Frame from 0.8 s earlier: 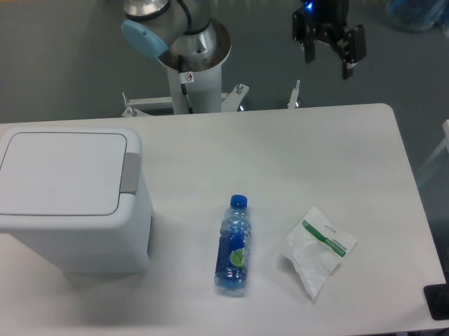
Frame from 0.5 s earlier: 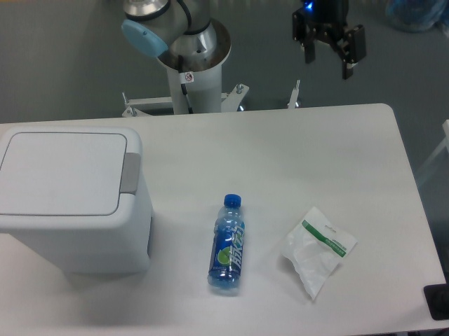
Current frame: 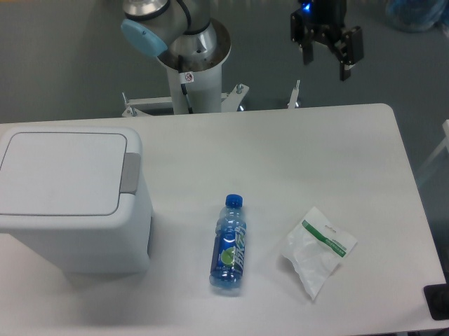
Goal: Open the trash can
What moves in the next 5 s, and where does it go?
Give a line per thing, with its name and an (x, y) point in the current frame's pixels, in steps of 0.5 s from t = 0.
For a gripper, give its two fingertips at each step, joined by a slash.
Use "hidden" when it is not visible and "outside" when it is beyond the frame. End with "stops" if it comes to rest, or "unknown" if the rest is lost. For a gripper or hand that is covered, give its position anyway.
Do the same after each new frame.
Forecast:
blue plastic bottle: (229, 245) (245, 246) (257, 248) (257, 248) (249, 247) (236, 246) (239, 246) (247, 247) (254, 247) (256, 248) (250, 247)
gripper: (345, 76)/(311, 62) (326, 87)/(291, 73) (289, 113)/(249, 102) (261, 128)/(217, 121) (241, 147)/(192, 146) (225, 156)/(173, 157) (205, 179)/(152, 178) (195, 183)/(143, 181) (191, 183)/(139, 181) stops

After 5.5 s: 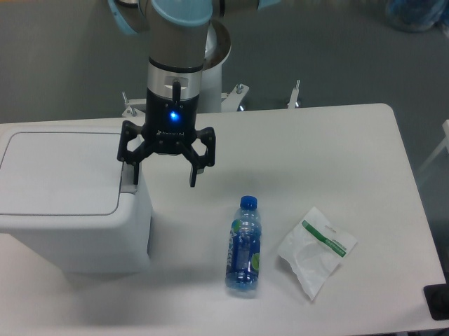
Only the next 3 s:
white trash can lid: (62, 174) (62, 174) (62, 174) (50, 170) (9, 159) stops
gripper: (190, 183)/(139, 181) (190, 183)/(138, 181) (190, 184)/(139, 182) (190, 184)/(139, 182) (190, 183)/(138, 180) (210, 173)/(154, 172) (288, 160)/(236, 165)

